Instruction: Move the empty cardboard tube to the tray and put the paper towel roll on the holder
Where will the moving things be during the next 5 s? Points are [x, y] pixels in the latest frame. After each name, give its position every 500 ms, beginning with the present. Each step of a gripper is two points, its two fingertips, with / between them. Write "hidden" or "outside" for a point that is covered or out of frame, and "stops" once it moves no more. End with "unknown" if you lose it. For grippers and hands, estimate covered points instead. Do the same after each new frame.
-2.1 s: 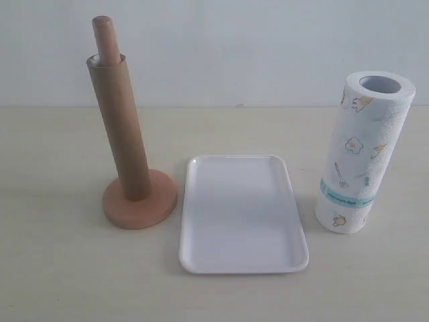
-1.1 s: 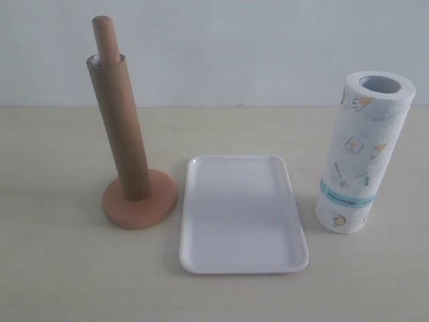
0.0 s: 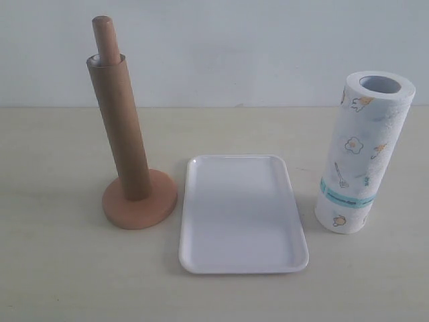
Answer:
brown cardboard tube: [122, 127] [122, 127] [122, 127] [122, 127] [122, 127] [123, 127] [126, 126] [128, 124] [123, 100] [112, 59] [104, 20]
robot's left gripper: outside outside [45, 129]/[48, 130] [60, 117]/[90, 122] [81, 108]/[115, 109] [118, 104]/[152, 122] [115, 103]/[151, 116] [126, 107]/[147, 115] [121, 85]/[143, 93] [96, 32]/[122, 39] outside

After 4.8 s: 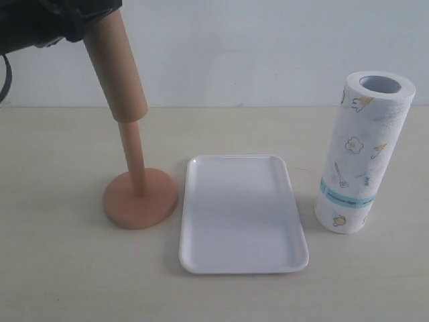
brown cardboard tube: [105, 34] [102, 0] hidden hidden [159, 31] [200, 91] [220, 127] [240, 162] [238, 177] [231, 187] [261, 166]
robot's left gripper: outside outside outside outside outside [222, 104]/[251, 117] [224, 103]/[253, 89] [242, 141]/[269, 127] [222, 158]/[243, 141] [229, 167]/[249, 151] [234, 156]/[258, 136]

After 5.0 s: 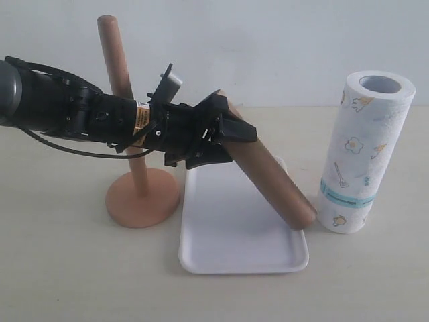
brown cardboard tube: [261, 166] [265, 167] [270, 173] [256, 193] [244, 184] [248, 178] [251, 178] stops
robot's left gripper: [234, 156]/[258, 136] [242, 157]/[266, 136] [249, 159]/[272, 135] [233, 155]/[253, 132] [246, 147]/[250, 140] [274, 112]/[275, 110] [263, 29]/[265, 27] outside outside outside outside

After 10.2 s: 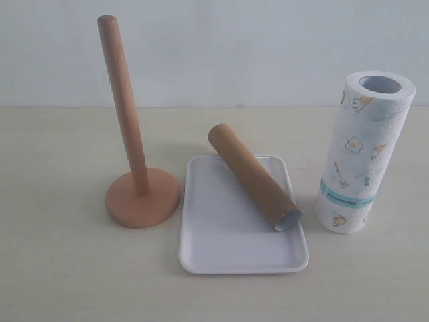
printed paper towel roll: [363, 152] [363, 152] [363, 152] [363, 152] [363, 152] [361, 152] [367, 150] [377, 149] [348, 120] [295, 70] [242, 20]
robot's right gripper: outside [388, 169]/[389, 169] [344, 198]/[409, 183] [354, 170]/[427, 150] [349, 152]/[421, 138] [326, 126]/[391, 113] [353, 113]/[403, 116] [358, 112]/[407, 117] [373, 86]/outside outside outside

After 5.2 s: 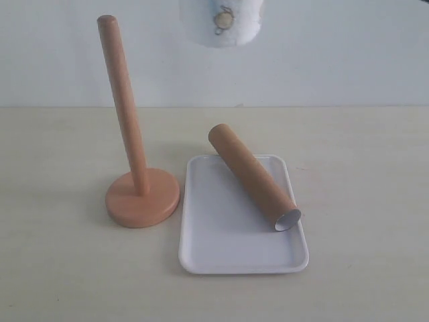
brown cardboard tube: [253, 177] [253, 177] [253, 177] [253, 177] [253, 177] [253, 177] [254, 177] [257, 177] [260, 177] stops
printed paper towel roll: [221, 0] [154, 0] [102, 0] [105, 0] [94, 14] [106, 36] [129, 66] [144, 101] [148, 119] [148, 121] [151, 127]
wooden paper towel holder: [134, 144] [134, 144] [134, 144] [134, 144] [132, 143] [133, 143] [139, 145] [145, 145] [146, 144] [148, 144] [151, 145]
white rectangular tray: [241, 213] [241, 213] [241, 213] [241, 213] [241, 213] [241, 213] [243, 214] [245, 214] [247, 213] stops
robot's right gripper: outside outside outside outside outside outside [86, 15]/[142, 6] [111, 61]/[162, 49] [116, 87]/[164, 77] [117, 89]/[165, 80] [116, 91]/[167, 82]

